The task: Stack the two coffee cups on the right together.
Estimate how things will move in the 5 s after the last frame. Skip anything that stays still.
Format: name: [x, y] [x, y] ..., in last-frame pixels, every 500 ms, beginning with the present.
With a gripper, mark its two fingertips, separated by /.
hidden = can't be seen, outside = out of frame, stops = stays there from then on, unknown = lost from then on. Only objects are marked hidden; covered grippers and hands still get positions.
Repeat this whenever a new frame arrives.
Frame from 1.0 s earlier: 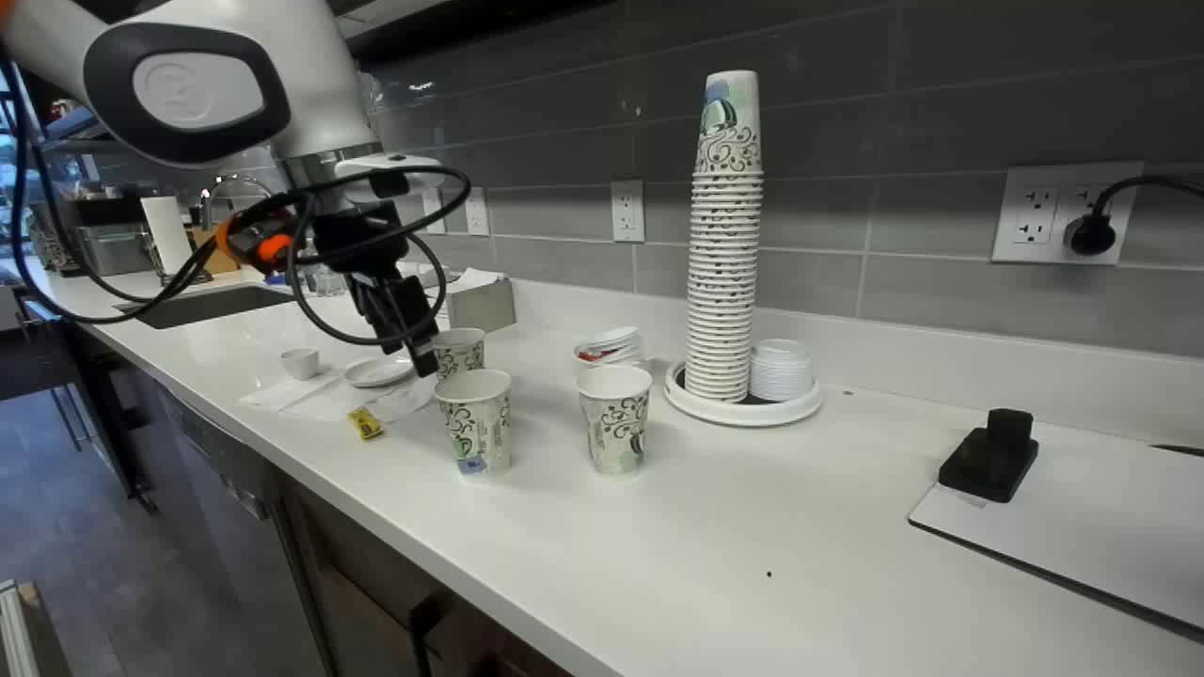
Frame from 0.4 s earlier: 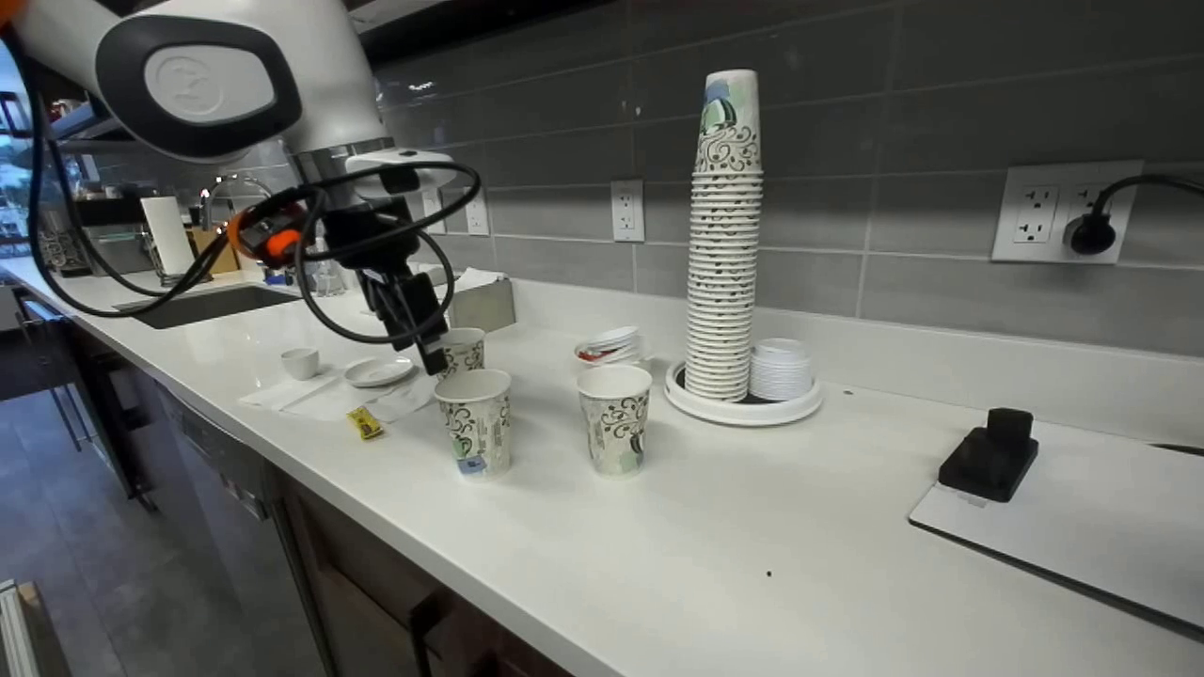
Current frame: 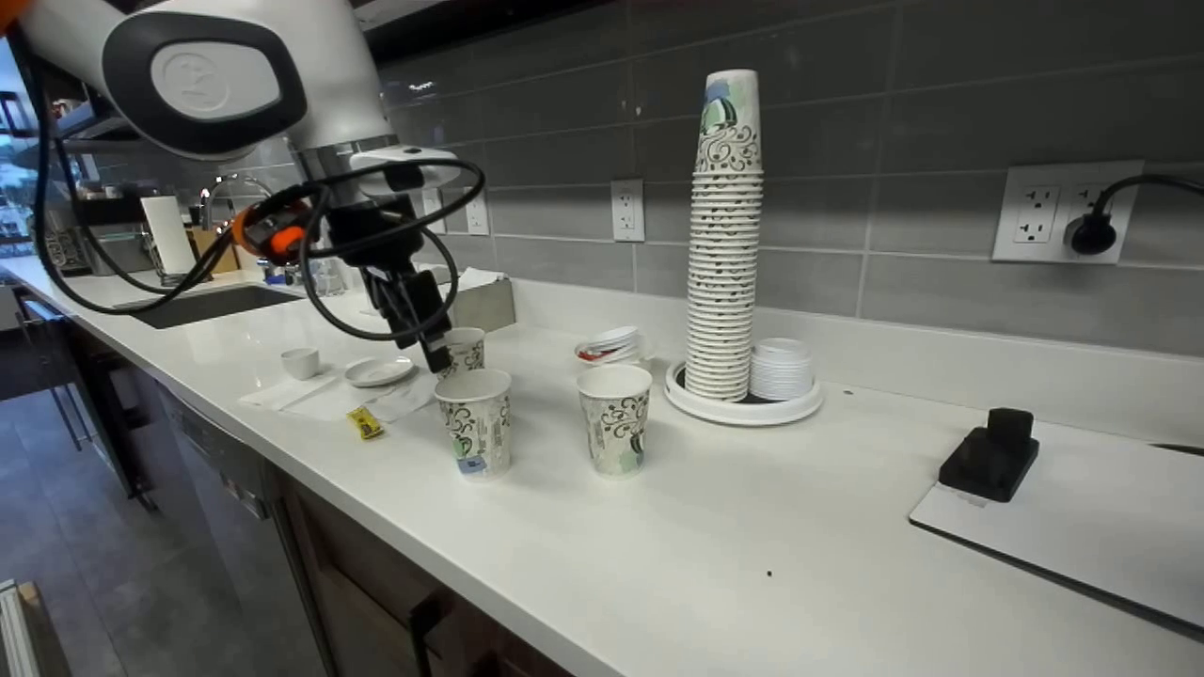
patterned paper coffee cup: [476, 423] [476, 423] [476, 423] [476, 423] [476, 419] [476, 357] [485, 284] [515, 269] [549, 289] [571, 303] [592, 316]
gripper: [440, 368]/[410, 348] [465, 393]/[446, 362] [490, 408]/[478, 383] [493, 420]/[488, 406] [485, 407]/[484, 406] [482, 346]/[481, 344] [484, 260]/[482, 258] [496, 261]/[494, 259] [555, 270]/[554, 268] [563, 280]/[563, 278] [590, 288]/[590, 286]

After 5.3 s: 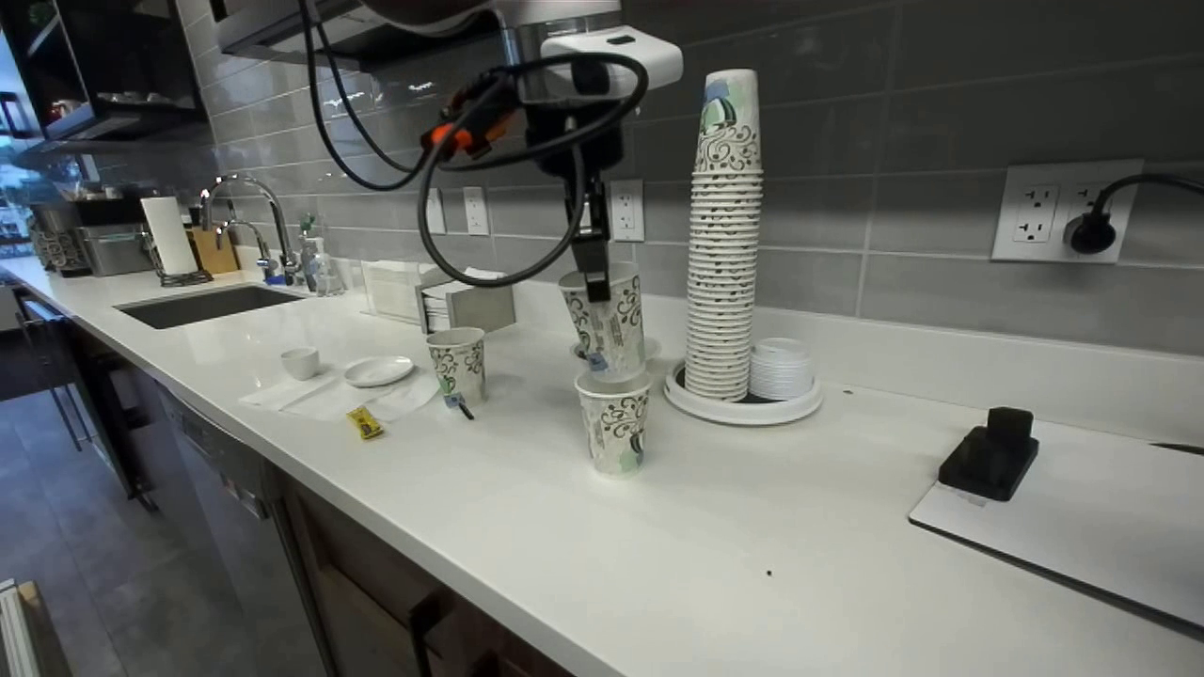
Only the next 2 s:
patterned paper coffee cup: [606, 325] [605, 334] [600, 348] [615, 408] [615, 408]
gripper: [600, 302]/[600, 300] [604, 316]/[604, 314] [597, 319]/[597, 314] [595, 323]/[597, 298] [565, 301]/[555, 267]

